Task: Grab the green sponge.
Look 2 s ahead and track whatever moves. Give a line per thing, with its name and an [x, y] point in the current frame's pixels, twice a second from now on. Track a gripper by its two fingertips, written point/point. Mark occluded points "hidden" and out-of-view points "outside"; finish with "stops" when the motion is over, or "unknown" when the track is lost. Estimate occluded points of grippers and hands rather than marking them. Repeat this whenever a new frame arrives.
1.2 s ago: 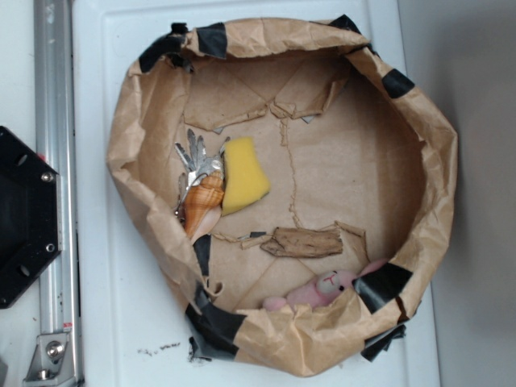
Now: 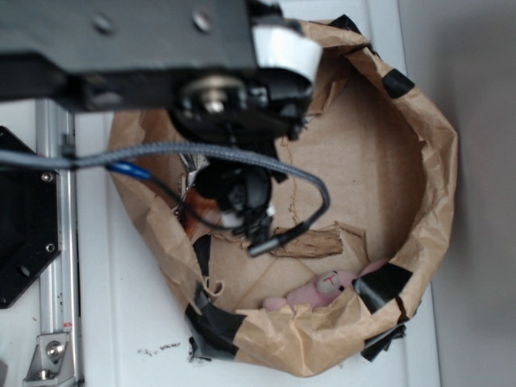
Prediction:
yellow and green sponge: hidden hidden [237, 182] [250, 173] [263, 163]
robot's right gripper: [205, 111]/[239, 201] [236, 145]/[299, 188] [232, 178]/[287, 208] [244, 175]/[282, 200] [303, 170]/[319, 199]

